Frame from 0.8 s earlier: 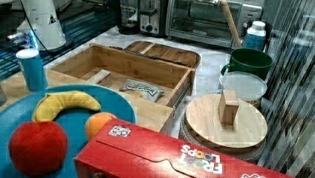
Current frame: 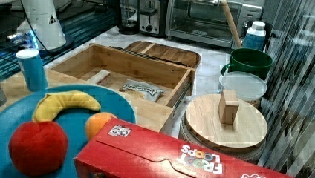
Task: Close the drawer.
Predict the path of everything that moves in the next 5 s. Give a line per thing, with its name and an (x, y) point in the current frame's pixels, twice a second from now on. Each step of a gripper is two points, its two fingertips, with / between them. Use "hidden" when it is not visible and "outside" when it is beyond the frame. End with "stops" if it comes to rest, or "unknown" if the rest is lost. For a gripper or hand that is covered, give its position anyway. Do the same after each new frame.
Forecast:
wooden drawer with black handle: (121, 80) (121, 80) (121, 80) (121, 80) (121, 80) (121, 80) (119, 82) (114, 85) (103, 92) (88, 103) (75, 112)
silver snack packet: (142, 90) (142, 90) (142, 90) (142, 90) (142, 90) (142, 90) (140, 92) (134, 96) (131, 99) hidden hidden
small white and red box: (98, 79) (98, 79) (98, 79) (98, 79) (98, 79) (98, 79) (96, 80) (90, 85) (86, 87) hidden hidden
black robot gripper: outside outside outside (167, 21)/(170, 20) (159, 35)/(161, 34) (149, 48)/(151, 47) (142, 57)/(144, 56) (139, 61)/(141, 60) (135, 70)/(137, 68) (129, 82)/(131, 80) (120, 92)/(123, 90)

